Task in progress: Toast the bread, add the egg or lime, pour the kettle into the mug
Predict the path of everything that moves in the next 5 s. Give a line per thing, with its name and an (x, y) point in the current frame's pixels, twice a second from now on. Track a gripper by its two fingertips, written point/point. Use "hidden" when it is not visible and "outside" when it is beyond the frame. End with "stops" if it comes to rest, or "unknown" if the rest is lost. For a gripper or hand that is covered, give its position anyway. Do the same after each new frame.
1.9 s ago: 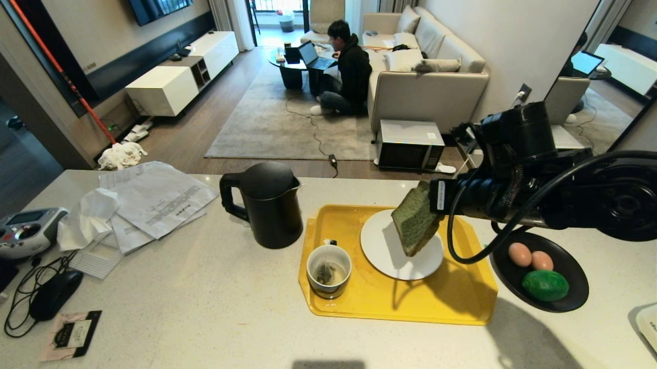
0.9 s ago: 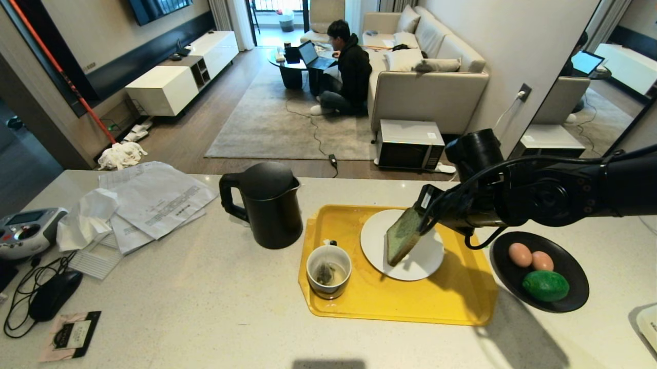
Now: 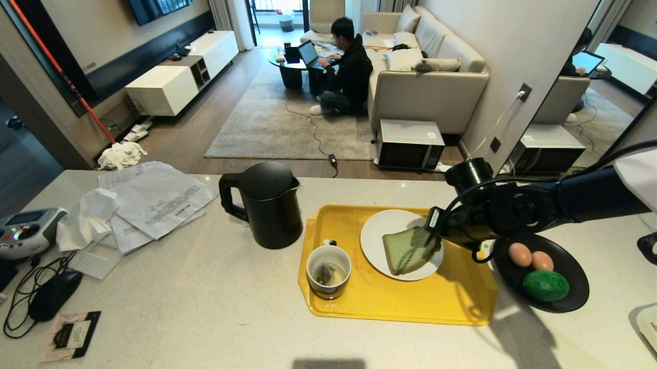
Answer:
green bread slice: (411, 250) (415, 259) (410, 262) stops
robot's right gripper: (435, 231)/(436, 232) (444, 253)/(445, 253) (439, 257)/(441, 258) (428, 256)/(442, 261) (426, 243)/(457, 256) (461, 207)/(488, 218) (557, 176)/(558, 177) outside outside outside outside

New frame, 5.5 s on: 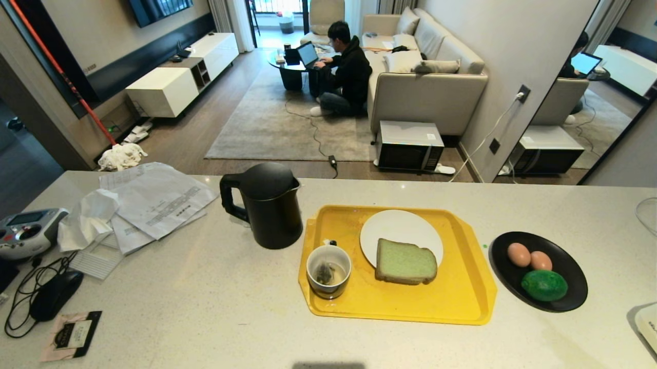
green bread slice: (407, 262) (407, 262) (407, 262) (403, 266) (400, 271) (399, 273) (399, 275) (399, 276) (396, 275) (369, 273) (302, 282)

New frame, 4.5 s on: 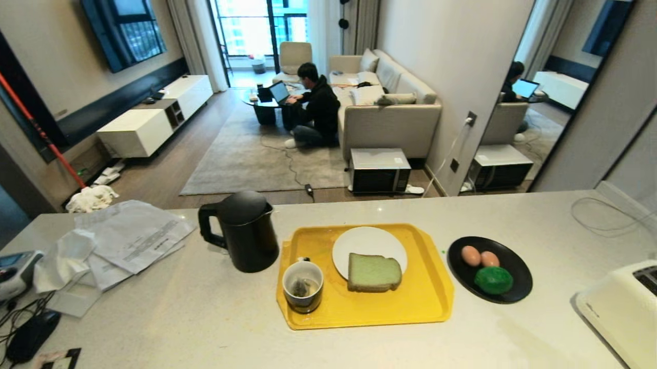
green bread slice: (374, 273) (306, 281) (235, 301) (157, 339) (109, 364) (98, 368) stops
brown egg: hidden hidden (604, 309) (504, 258) (446, 234) (435, 232) stops
robot's right gripper: outside outside outside outside outside outside outside outside (607, 254)/(608, 254) (536, 219)/(537, 218) (528, 229)/(529, 229)

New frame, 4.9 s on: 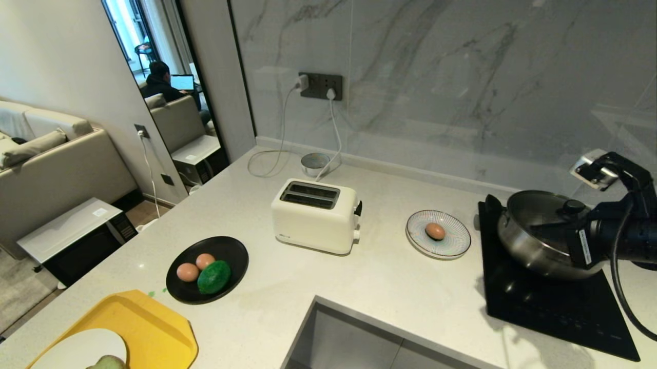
green bread slice: (97, 368) (97, 368) (97, 368) (97, 368) (97, 368) (97, 368) (95, 368) (84, 368) (76, 368) stops
brown egg: (435, 232) (435, 232) (435, 232) (435, 232) (435, 232) (435, 230) (437, 226) (443, 215) (448, 207) stops
robot's right gripper: (530, 225)/(530, 225) (519, 217)/(520, 217) (488, 217)/(508, 207) (466, 217)/(493, 204) (454, 217)/(482, 204) (449, 217)/(478, 204) (446, 220)/(475, 206) (446, 220)/(475, 207) (444, 217)/(473, 203) (440, 210)/(469, 195) (439, 211)/(468, 196)

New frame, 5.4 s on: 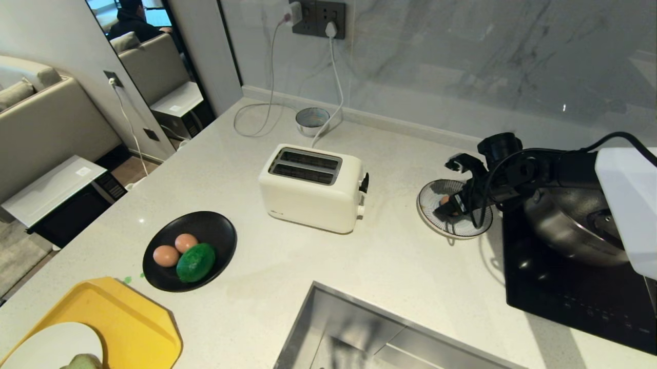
green bread slice: (73, 368) (73, 368) (73, 368) (73, 368) (73, 368) (73, 368) (75, 368) (82, 368) (94, 368) (102, 368) (104, 368)
brown egg: (449, 205) (449, 205) (449, 205) (451, 201) (454, 195) (458, 189) (501, 172) (575, 177) (633, 210) (639, 229) (626, 226)
robot's right gripper: (438, 209)/(466, 194) (437, 208)/(466, 193) (437, 210)/(465, 195) (440, 207)/(460, 197) (444, 206)/(456, 200) (452, 192)/(465, 186) (480, 168)/(496, 164) (546, 167)/(566, 164) (609, 215)/(630, 211) (610, 222)/(631, 218) (590, 214)/(612, 211)

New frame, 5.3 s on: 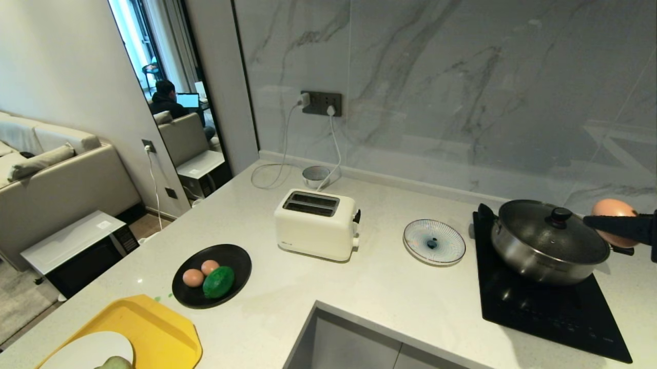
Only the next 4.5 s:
green bread slice: (106, 368) (148, 349) (190, 328) (249, 302) (316, 283) (378, 283) (408, 285) stops
brown egg: (617, 223) (621, 218) (625, 212) (624, 210) (621, 210) (617, 212) (596, 216) (559, 221) (523, 223) (494, 227)
robot's right gripper: (585, 215)/(608, 213) (595, 202)/(621, 200) (594, 203)/(619, 201) (593, 204)/(618, 202) (590, 204)/(615, 201) (588, 205)/(613, 202) (569, 218)/(592, 210) (539, 217)/(560, 209) (502, 225)/(522, 216) (477, 223)/(495, 214)

